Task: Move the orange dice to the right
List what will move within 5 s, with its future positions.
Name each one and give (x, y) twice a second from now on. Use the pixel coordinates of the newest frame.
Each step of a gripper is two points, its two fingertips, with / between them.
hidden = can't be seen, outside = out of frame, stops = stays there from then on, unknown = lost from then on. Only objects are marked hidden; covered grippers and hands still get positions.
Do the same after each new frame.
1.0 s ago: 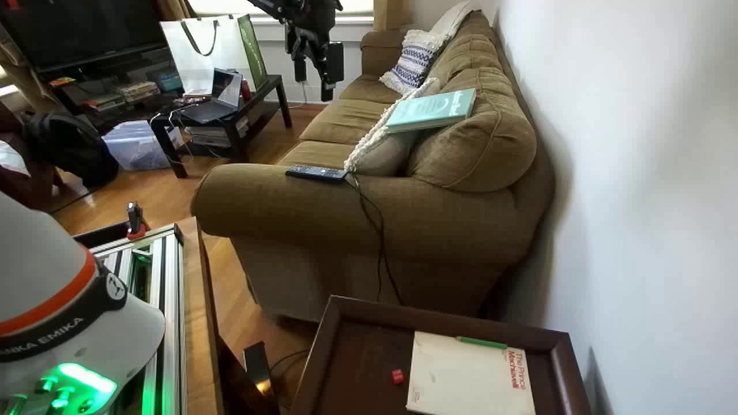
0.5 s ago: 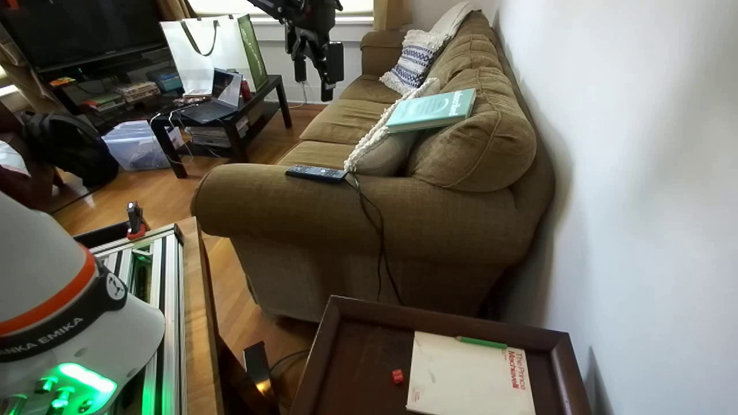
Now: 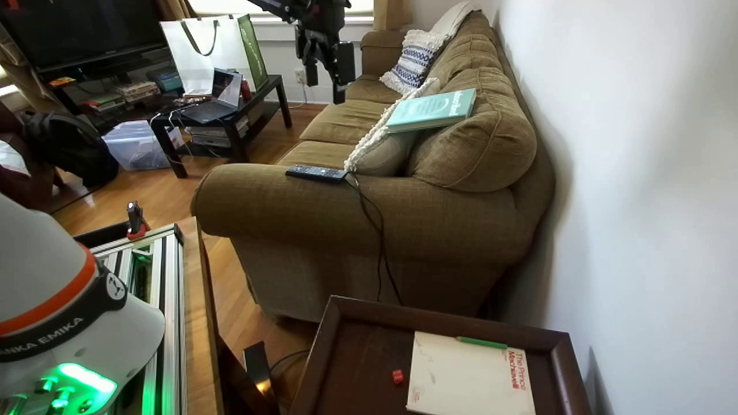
gripper: (341, 104)/(316, 88) (392, 159)/(363, 144) (395, 228)/(370, 201) (397, 308)/(377, 267) (390, 355)/(377, 306) (392, 355)/(379, 307) (402, 367)/(388, 318) (411, 394)/(397, 342) (407, 400)/(397, 358) (397, 395)/(389, 362) (399, 394)/(392, 369)

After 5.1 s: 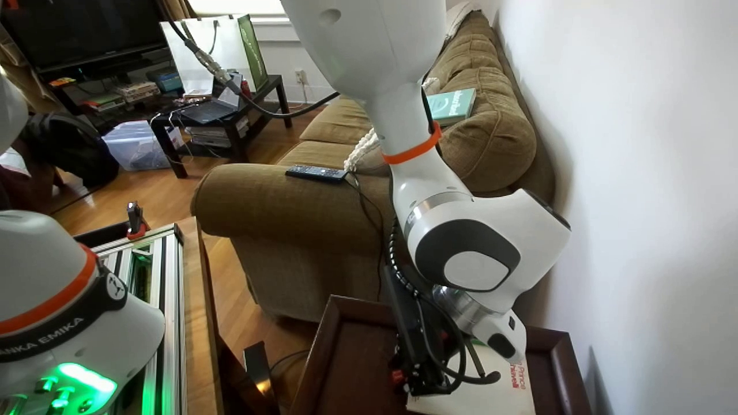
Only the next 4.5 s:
gripper: (399, 393)/(393, 370) (397, 381)/(395, 371) (392, 355)/(390, 344) (357, 329)/(357, 318) (360, 316)/(360, 305) (367, 316)/(368, 305) (378, 318)/(380, 306) (377, 338)/(383, 291) (392, 346)/(403, 282) (428, 359)/(443, 292)

